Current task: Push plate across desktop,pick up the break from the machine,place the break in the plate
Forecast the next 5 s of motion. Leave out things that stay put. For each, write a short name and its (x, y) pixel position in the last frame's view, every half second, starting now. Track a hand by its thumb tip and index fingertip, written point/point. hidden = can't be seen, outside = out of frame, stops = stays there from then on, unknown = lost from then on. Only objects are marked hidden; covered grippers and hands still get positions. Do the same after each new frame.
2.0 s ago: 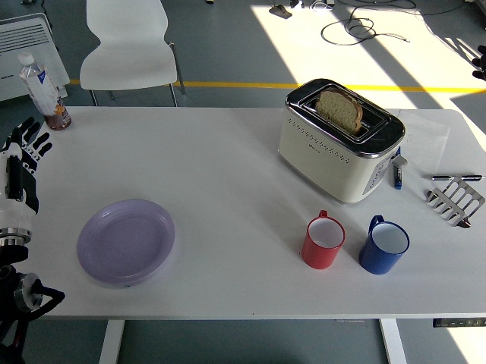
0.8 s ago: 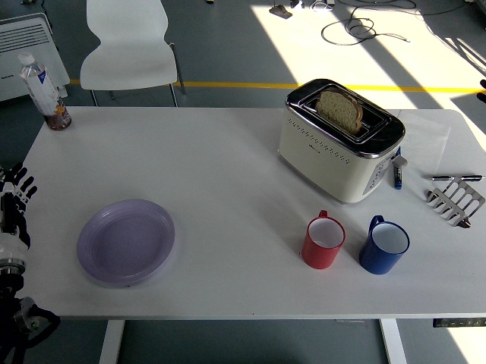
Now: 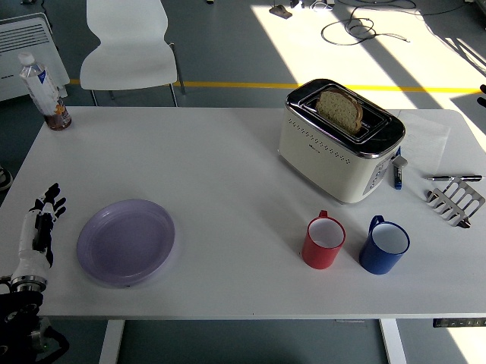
purple plate: (126, 243) (126, 243) (126, 243) (134, 244) (141, 245) (147, 246) (154, 247) (154, 247) (157, 249) (165, 253) (168, 253)
left robot hand: (49, 193)/(57, 184) (68, 202)/(75, 194) (79, 211)/(86, 202) (88, 209)/(96, 200) (95, 207)/(103, 198) (100, 208)/(109, 198) (104, 207)/(115, 196) (106, 205)/(117, 194) (109, 204)/(121, 193) (118, 206)/(130, 195) (119, 204)/(131, 194)

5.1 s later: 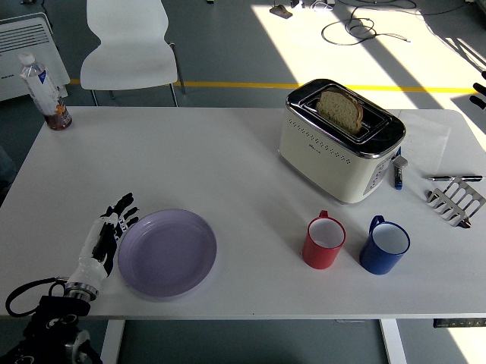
purple plate: (168, 253) (169, 254) (174, 257) (181, 258) (185, 260) (190, 262) (201, 264) (210, 267) (219, 268) (226, 269) (229, 270)
left robot hand: (119, 204)/(131, 193) (116, 209)/(127, 199) (123, 217)/(134, 206) (131, 213)/(143, 203) (137, 210)/(150, 200) (145, 210)/(159, 201) (158, 210)/(173, 202) (169, 209)/(184, 203) (179, 208)/(194, 202) (187, 208)/(202, 202) (189, 202)/(204, 196)

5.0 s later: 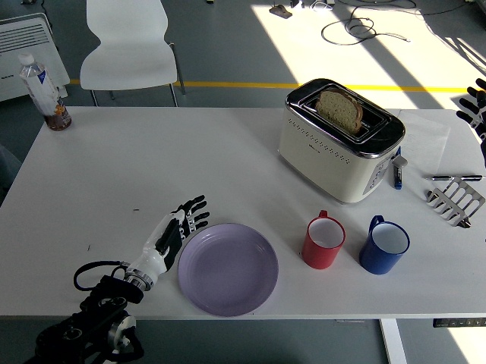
slice of bread: (337, 121) (337, 121) (337, 121) (337, 121) (337, 121) (337, 121) (337, 121) (337, 120) (337, 116) (340, 82) (332, 42)
left robot hand: (189, 202)/(204, 196) (125, 165)/(138, 155) (61, 151)/(77, 140) (55, 149)/(72, 139) (55, 145)/(73, 135) (56, 144)/(74, 134) (58, 141)/(76, 132) (61, 141)/(79, 132) (62, 141)/(80, 132) (59, 141)/(78, 132) (55, 146)/(74, 136)
right robot hand: (479, 93)/(477, 80) (462, 55)/(468, 46) (396, 79)/(407, 53) (360, 92)/(371, 61) (333, 97)/(345, 68) (326, 106)/(339, 81) (323, 111)/(338, 88) (331, 111)/(343, 91) (338, 103)/(345, 86) (341, 65)/(345, 48) (336, 22)/(341, 5)

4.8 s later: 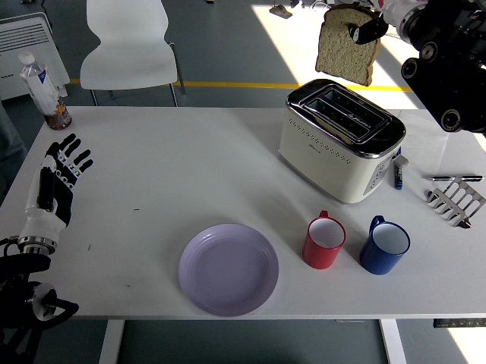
slice of bread: (348, 45) (304, 67) (250, 191) (232, 252) (218, 251) (232, 262) (239, 258) (238, 263) (238, 268) stops
left robot hand: (55, 143)/(74, 134) (53, 148)/(72, 139) (48, 149)/(67, 140) (50, 152)/(68, 143) (52, 154)/(70, 145) (51, 153)/(67, 144) (51, 154)/(66, 144) (50, 152)/(65, 142) (52, 152)/(66, 142) (47, 152)/(64, 141) (44, 145)/(61, 135)
right robot hand: (349, 27)/(354, 9) (308, 45)/(313, 28) (246, 170)/(247, 154) (228, 232)/(229, 216) (220, 231)/(220, 215) (231, 241)/(230, 226) (235, 239)/(233, 221) (235, 232)/(222, 205) (226, 193)/(217, 156) (339, 70)/(334, 44) (449, 121)/(445, 104)

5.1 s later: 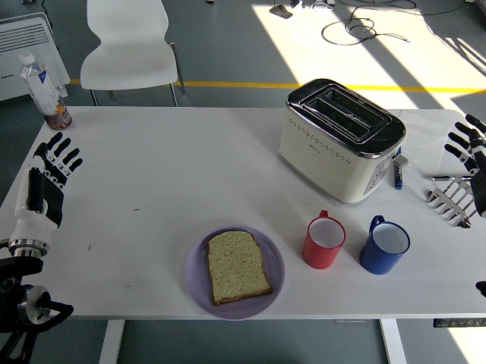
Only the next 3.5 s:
left robot hand: (43, 144)/(61, 133) (60, 149)/(78, 141) (77, 149)/(96, 143) (94, 144)/(115, 140) (61, 127)/(84, 119) (30, 143)/(55, 131) (40, 149)/(66, 138) (39, 148)/(65, 137)
right robot hand: (471, 131)/(467, 116) (463, 155)/(457, 142) (466, 155)/(462, 143) (467, 156)/(461, 144) (471, 155)/(465, 144) (484, 147)/(484, 140) stops

